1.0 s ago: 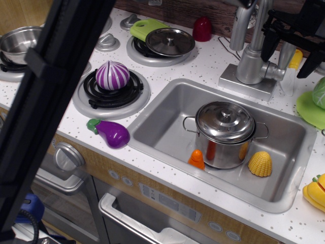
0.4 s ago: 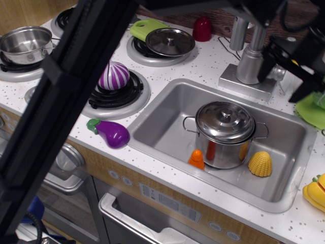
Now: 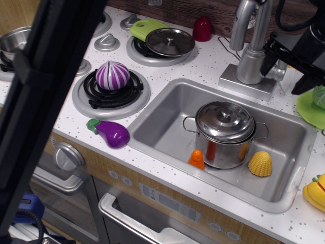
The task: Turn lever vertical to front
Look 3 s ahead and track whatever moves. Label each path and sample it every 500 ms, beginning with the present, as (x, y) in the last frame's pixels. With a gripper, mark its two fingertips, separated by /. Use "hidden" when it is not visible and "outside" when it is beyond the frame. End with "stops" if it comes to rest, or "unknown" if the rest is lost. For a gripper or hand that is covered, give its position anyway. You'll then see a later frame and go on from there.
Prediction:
silver faucet lever: (283, 60) (283, 60) (283, 60) (283, 61) (281, 65) (277, 77) (276, 82)
black gripper: (264, 75)/(294, 94) (264, 62)/(295, 79) (270, 40)/(301, 58) (278, 46)/(298, 56) (275, 56)/(294, 65) (267, 80)/(285, 87) (264, 88)/(283, 95)

